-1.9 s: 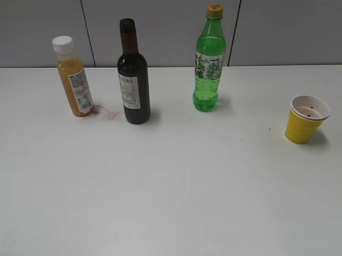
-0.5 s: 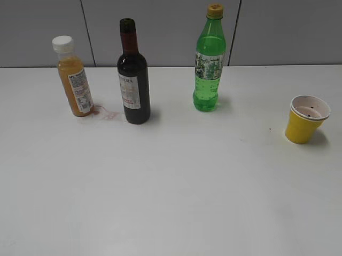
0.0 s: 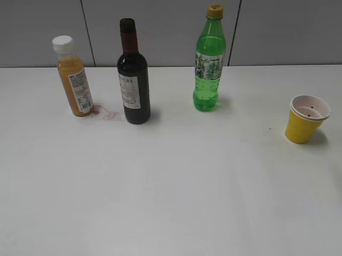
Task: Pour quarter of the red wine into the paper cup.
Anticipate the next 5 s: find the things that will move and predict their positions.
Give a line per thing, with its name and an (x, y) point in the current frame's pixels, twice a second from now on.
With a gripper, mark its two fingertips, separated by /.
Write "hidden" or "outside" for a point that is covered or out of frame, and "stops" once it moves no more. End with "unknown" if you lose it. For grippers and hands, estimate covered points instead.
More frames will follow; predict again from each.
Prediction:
yellow paper cup: (306, 119) (306, 119) (306, 119) (306, 119) (306, 119) (306, 119) (306, 119) (307, 119) (309, 120) (296, 103) (250, 102)
robot's right gripper: outside outside (338, 112)/outside (313, 125)/outside (295, 145)/(328, 146) (284, 141)/(316, 143) (284, 133)/(315, 136) (283, 129)/(311, 132) (288, 129)/(309, 131) (278, 116)/(299, 114) (212, 111)/(223, 98)

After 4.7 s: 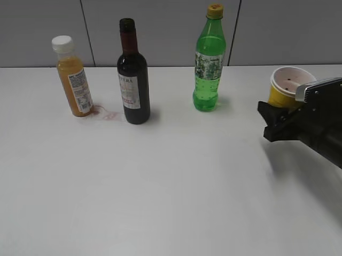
yellow paper cup: (289, 93) (229, 107) (169, 122) (110, 136) (110, 143) (111, 146) stops
robot's right gripper: (255, 107)/(274, 101) (193, 109)/(201, 95) (110, 151)/(115, 133) (92, 164)/(96, 146) (98, 175)/(100, 154) (115, 173)/(116, 148) (144, 139)/(148, 119) (193, 90)/(206, 69) (325, 38)/outside outside outside

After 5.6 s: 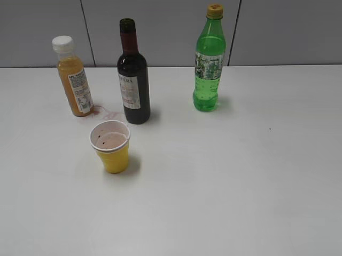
robot's left gripper: outside outside outside outside outside outside outside/(16, 56) outside/(10, 46) outside/(18, 87) outside outside/(30, 54)

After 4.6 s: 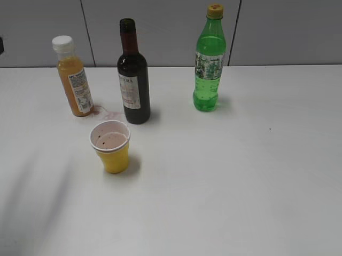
dark red wine bottle: (134, 77) (134, 77) (134, 77) (134, 77) (134, 77) (134, 77) (133, 77) (131, 73) (119, 56) (107, 39) (48, 48)
robot's left gripper: outside (11, 42)/(44, 51) (77, 71)/(97, 86) (94, 76)/(113, 90) (109, 75)/(128, 89) (129, 76)/(146, 90) (137, 81)/(154, 94) (138, 82)/(152, 92) (137, 63)/(151, 75) (112, 43)/(130, 56) (41, 38)/(65, 54)

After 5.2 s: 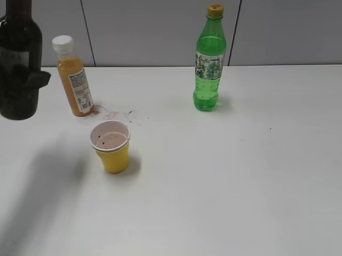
dark red wine bottle: (19, 53) (1, 90) (0, 90) (0, 79) (0, 94) (2, 108) (6, 115) (14, 111) (22, 113) stops
robot's left gripper: (11, 62)/(37, 79) outside outside outside outside outside outside outside/(2, 128) outside/(9, 129) outside/(7, 128) outside/(5, 127)

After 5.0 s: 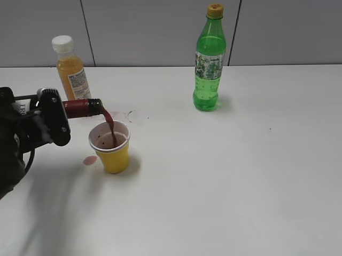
dark red wine bottle: (21, 113) (27, 118) (33, 85) (47, 63) (70, 54) (93, 46) (110, 47) (118, 64) (124, 78) stops
robot's left gripper: outside/(5, 127) (4, 106)/(19, 134) (17, 85)/(47, 103) (21, 63)/(55, 71) (63, 21)/(87, 35) (86, 24)/(104, 35) (119, 57)/(134, 70) (123, 77)/(138, 88) (129, 80)/(144, 92) (128, 82)/(142, 94) (123, 50)/(142, 63)

